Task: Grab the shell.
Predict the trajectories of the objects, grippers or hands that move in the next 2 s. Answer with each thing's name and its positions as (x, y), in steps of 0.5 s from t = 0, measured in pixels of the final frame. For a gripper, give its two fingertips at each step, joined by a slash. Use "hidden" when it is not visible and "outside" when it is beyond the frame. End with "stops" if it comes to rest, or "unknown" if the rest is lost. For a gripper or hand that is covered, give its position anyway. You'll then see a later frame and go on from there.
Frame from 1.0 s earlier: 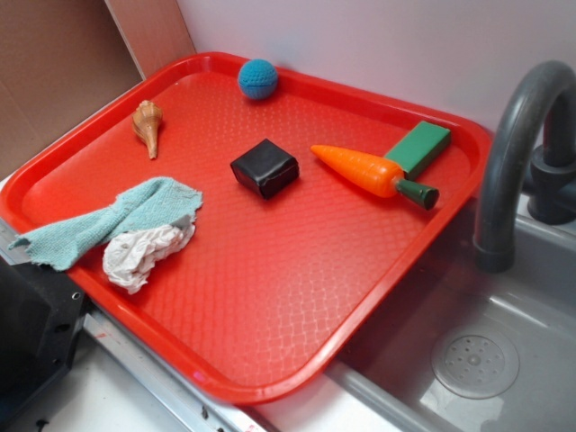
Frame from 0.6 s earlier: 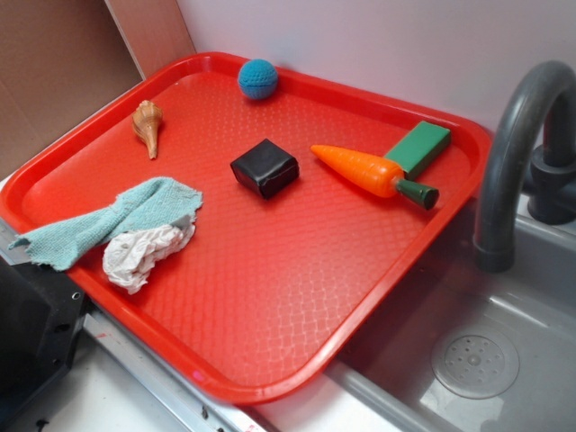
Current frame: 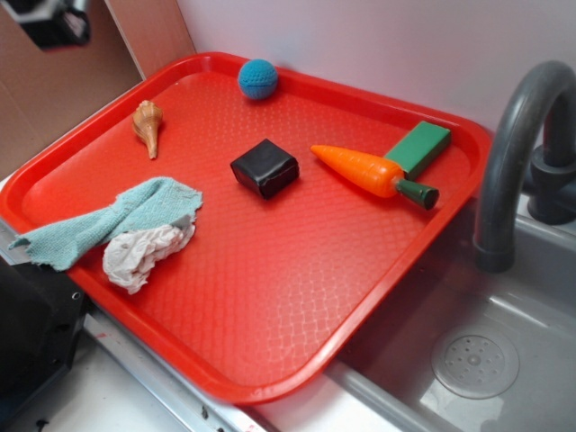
robot's right gripper: outside/(71, 43) (57, 88)/(127, 80) (83, 105)/(147, 97) (109, 119)/(167, 111) (137, 133)/(183, 123)

